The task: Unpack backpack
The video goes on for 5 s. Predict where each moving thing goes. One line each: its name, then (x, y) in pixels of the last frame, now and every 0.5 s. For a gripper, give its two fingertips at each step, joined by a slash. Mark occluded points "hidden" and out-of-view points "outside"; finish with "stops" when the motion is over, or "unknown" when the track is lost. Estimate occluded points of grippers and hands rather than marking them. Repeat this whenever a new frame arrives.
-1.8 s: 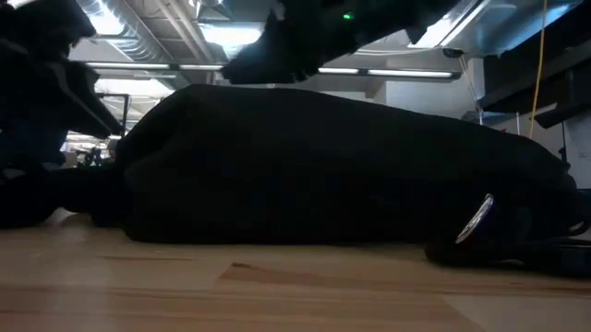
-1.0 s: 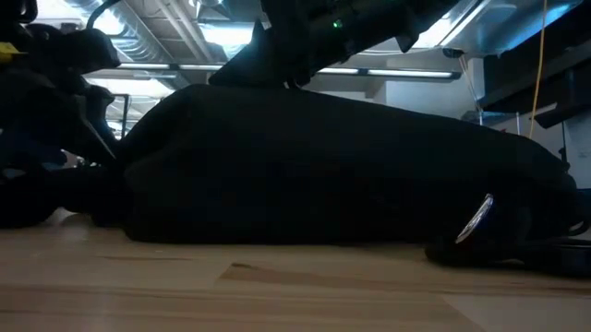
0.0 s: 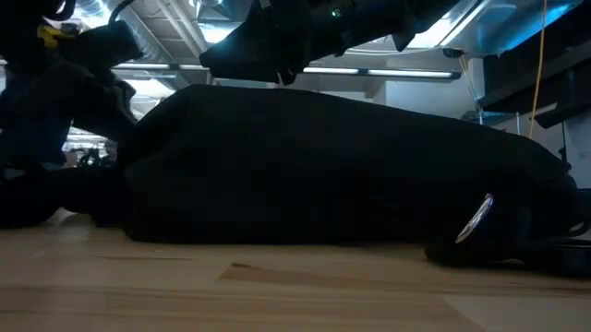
robot's left gripper: (155, 149)/(155, 149) (167, 119)/(167, 119) (166, 98)/(166, 98) (165, 97)/(165, 97) (165, 97)/(165, 97) (178, 83)/(178, 83) (176, 89)/(176, 89) (176, 90)/(176, 90) (175, 93)/(175, 93) (179, 90)/(176, 92) (144, 94)/(130, 92)
robot's right gripper: (204, 61)/(212, 72) (184, 51)/(195, 65) (172, 79)/(187, 91) (153, 94)/(177, 114) (148, 97)/(169, 114) (143, 100)/(160, 112) (144, 107)/(160, 118) (146, 107)/(150, 110) (153, 106)/(157, 109) (154, 103)/(154, 103) (154, 103)/(154, 103)

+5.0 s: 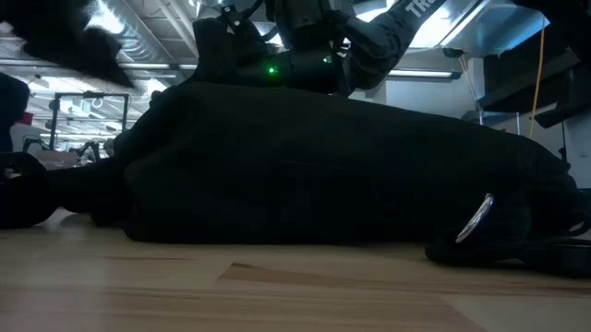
robot's left gripper: (144, 94)/(130, 92) (133, 131)/(124, 134) (152, 160)/(138, 158) (148, 166)/(114, 159) (154, 170)/(122, 157) (157, 166)/(139, 155) (154, 148)/(147, 143) (156, 143)/(152, 141) (152, 132)/(150, 131) stops
robot's right gripper: (154, 103)/(154, 103) (152, 102)/(152, 102) (152, 102)/(152, 102) (151, 103)/(151, 103) (151, 101)/(151, 101) (151, 101)/(151, 101) (151, 101)/(151, 101) (154, 91)/(154, 91) (175, 87)/(175, 87) (187, 79)/(187, 79) (196, 83)/(196, 83)

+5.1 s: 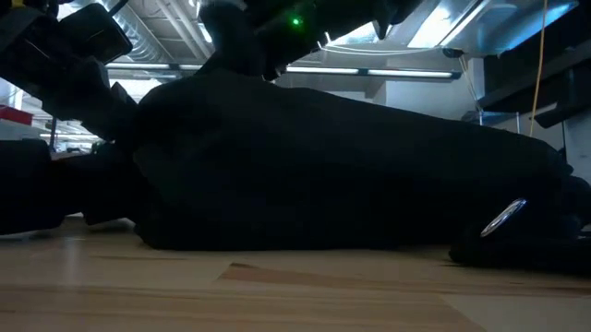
black backpack: (327, 170) (327, 173) (328, 176) (328, 180) (326, 182) (318, 183) (310, 183) (307, 183) stops
robot's left gripper: (150, 135)/(147, 133) (151, 134)/(148, 132) (150, 135)/(147, 133) (143, 147)/(140, 146) (116, 176)/(113, 175) (101, 183)/(98, 181) (100, 185)/(96, 183) (98, 186)/(95, 184) (100, 185)/(96, 183) (94, 186)/(90, 184) (88, 187)/(83, 184)
robot's right gripper: (196, 83)/(196, 83) (223, 71)/(223, 71) (246, 79)/(246, 79) (266, 100)/(266, 100) (282, 112)/(282, 112) (312, 124)/(312, 124) (349, 134)/(349, 134) (381, 135)/(381, 135) (394, 150)/(394, 150) (419, 148)/(419, 148) (441, 157)/(441, 157)

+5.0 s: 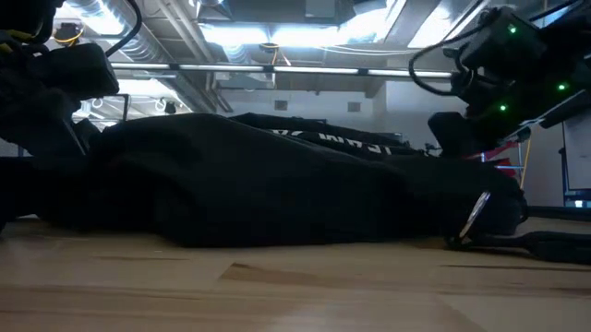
black backpack: (304, 183) (309, 183) (315, 183) (317, 183) (321, 183) (322, 183) (323, 163) (329, 144) (332, 147) (338, 145) (341, 148)
robot's left gripper: (88, 187)/(83, 184) (91, 186)/(86, 184) (100, 184)/(95, 182) (106, 183)/(101, 181) (118, 179)/(115, 178) (131, 175)/(126, 173) (165, 138)/(165, 132) (186, 98)/(189, 83) (193, 129)/(203, 116) (195, 130)/(200, 119) (191, 130)/(190, 122)
robot's right gripper: (441, 157)/(441, 157) (466, 168)/(466, 168) (480, 172)/(480, 172) (484, 174)/(484, 174) (492, 189)/(492, 189) (471, 191)/(473, 191) (426, 165)/(452, 166) (378, 111)/(399, 125) (368, 112)/(390, 129) (387, 148)/(405, 152) (429, 144)/(451, 155)

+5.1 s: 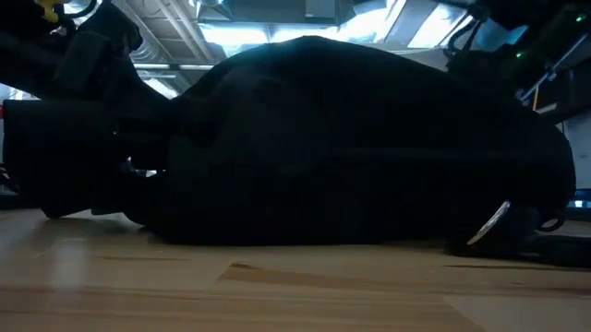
black backpack: (342, 148) (349, 161) (347, 172) (341, 170) (337, 173) (339, 175) (351, 182) stops
robot's left gripper: (191, 130)/(190, 122) (175, 160)/(152, 153) (162, 163)/(157, 176) (161, 137)/(141, 137) (162, 113)/(156, 101) (231, 103)/(239, 92) (300, 164)/(295, 160) (298, 168)/(291, 168) (300, 170)/(295, 170) (300, 170)/(294, 172) (299, 171)/(292, 175)
robot's right gripper: (437, 139)/(458, 155) (464, 147)/(488, 165) (412, 83)/(423, 119) (411, 85)/(422, 119) (394, 74)/(404, 109) (357, 103)/(370, 128) (354, 104)/(369, 124) (374, 122)/(369, 136) (375, 133)/(371, 144) (358, 141)/(356, 163) (364, 128)/(350, 164)

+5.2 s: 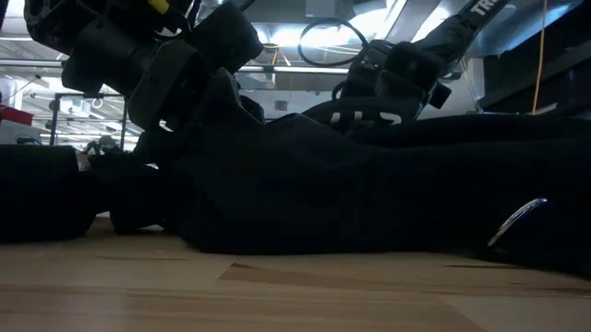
black backpack: (354, 184) (354, 182) (354, 178) (356, 170) (352, 164) (348, 159) (346, 151) (341, 149) (328, 157) (314, 164) (305, 169)
translucent pouch with orange edge: hidden hidden hidden hidden hidden (345, 99) (346, 93) (341, 76) (327, 47) (333, 37) (356, 48)
robot's left gripper: (299, 172)/(292, 175) (299, 172)/(292, 176) (304, 163)/(298, 164) (311, 77)/(298, 53) (301, 17)/outside (295, 23)/outside (301, 107)/(285, 92) (294, 188)/(302, 204) (272, 206)/(287, 224) (251, 213)/(268, 230) (248, 203)/(261, 225)
robot's right gripper: (365, 123)/(352, 156) (359, 123)/(353, 136) (345, 119)/(344, 120) (341, 73)/(341, 73) (332, 39)/(332, 39) (315, 37)/(315, 37) (311, 32)/(311, 32) (302, 19)/(302, 19) outside outside outside

